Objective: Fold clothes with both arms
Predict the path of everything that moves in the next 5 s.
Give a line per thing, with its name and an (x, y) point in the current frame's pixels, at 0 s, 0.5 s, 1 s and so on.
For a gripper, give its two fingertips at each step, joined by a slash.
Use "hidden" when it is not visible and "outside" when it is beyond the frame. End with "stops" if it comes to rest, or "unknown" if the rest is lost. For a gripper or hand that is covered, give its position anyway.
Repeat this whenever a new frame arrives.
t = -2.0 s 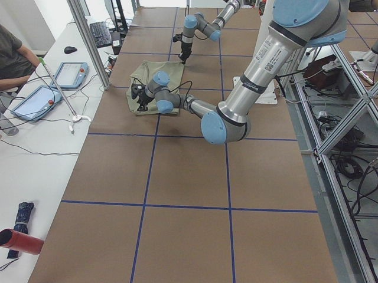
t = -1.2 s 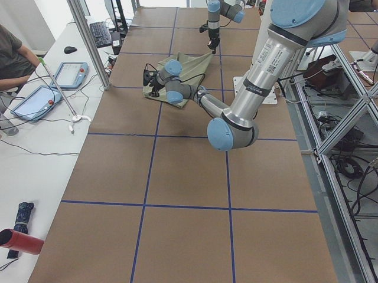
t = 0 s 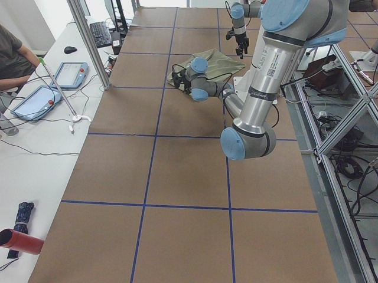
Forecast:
olive green shirt: (207, 68) (204, 71) (203, 72) (203, 72) (203, 72) (196, 75) (186, 81) (176, 86) stops
robot's left gripper: (185, 92)/(182, 82) (199, 99)/(196, 90) (199, 102)/(197, 94) (199, 101)/(197, 95) (198, 100)/(196, 96) (181, 98)/(181, 97) (148, 96)/(148, 95) (135, 96)/(135, 96) (151, 94)/(150, 86) (157, 92)/(156, 84) (157, 93)/(157, 85)
robot's right gripper: (242, 59)/(246, 55) (217, 53)/(225, 49) (213, 52)/(221, 49) (212, 52)/(221, 49) (212, 53)/(221, 49) (212, 53)/(221, 49) (209, 51)/(218, 48) (202, 51)/(211, 49) (195, 61)/(203, 58) (197, 70)/(199, 64) (202, 74)/(202, 69)

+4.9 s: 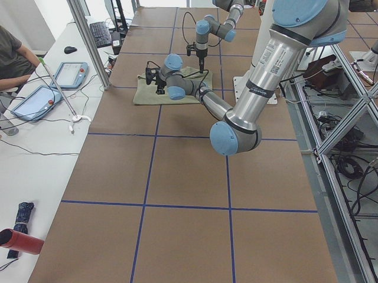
robot's right gripper: (202, 74)/(201, 68) (205, 76)/(204, 71) (204, 75)/(203, 72) (204, 76)/(202, 73) (203, 75)/(203, 75) (203, 70)/(203, 69) (208, 69)/(208, 68) (208, 70)/(207, 66) (205, 69)/(209, 63) (202, 70)/(210, 66) (206, 73)/(214, 69)

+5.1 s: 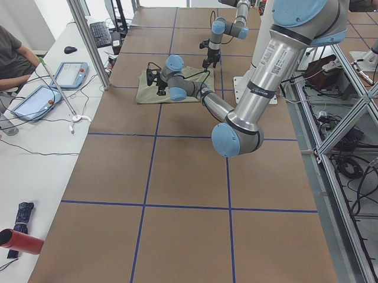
robot's left gripper: (158, 94)/(157, 86) (158, 94)/(158, 86) (158, 94)/(157, 86) (158, 93)/(157, 85) (158, 93)/(157, 85) (159, 94)/(158, 86) (176, 91)/(174, 83) (202, 95)/(198, 88) (212, 100)/(208, 93) (217, 102)/(213, 95) (217, 101)/(214, 96)
robot's right gripper: (206, 73)/(214, 69) (205, 74)/(213, 70) (203, 75)/(211, 71) (204, 76)/(210, 72) (205, 75)/(208, 74) (206, 74)/(207, 74) (207, 71)/(207, 71) stops

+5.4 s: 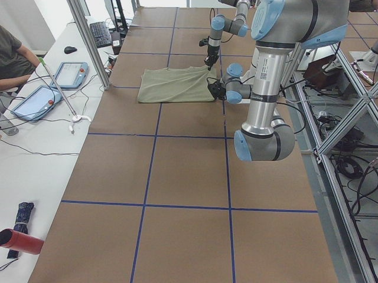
olive green shirt: (177, 85) (183, 84) (186, 83) (181, 84) (177, 85) (174, 86) (172, 86) stops
robot's left gripper: (216, 98)/(216, 97) (221, 91)/(221, 91) (223, 75)/(223, 74) (196, 75)/(196, 74) (174, 85)/(174, 84) (164, 90)/(164, 90) (151, 101)/(151, 100) (144, 104)/(143, 97) (141, 111)/(142, 103) (135, 137)/(139, 129) (135, 170)/(140, 161)
robot's right gripper: (210, 71)/(210, 71) (214, 69)/(215, 69) (216, 60)/(217, 60) (195, 58)/(195, 58) (177, 63)/(178, 63) (169, 67)/(169, 67) (157, 68)/(162, 67) (150, 56)/(158, 52) (154, 42)/(160, 39) (161, 26)/(164, 23) (170, 16)/(171, 13)

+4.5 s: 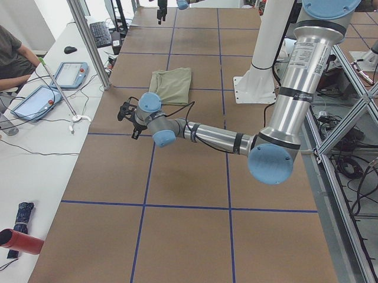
robot's left gripper: (135, 137)/(139, 128) (135, 170)/(140, 160) (139, 188)/(144, 175) (149, 190)/(156, 170) (163, 190)/(167, 170) (178, 199)/(183, 179) (183, 204)/(187, 183) (182, 204)/(184, 184) (175, 201)/(179, 180) (169, 201)/(176, 182) (166, 199)/(174, 180)
robot's right gripper: (160, 26)/(164, 23) (170, 16)/(171, 13) (176, 11)/(177, 7) (182, 9)/(182, 5) stops

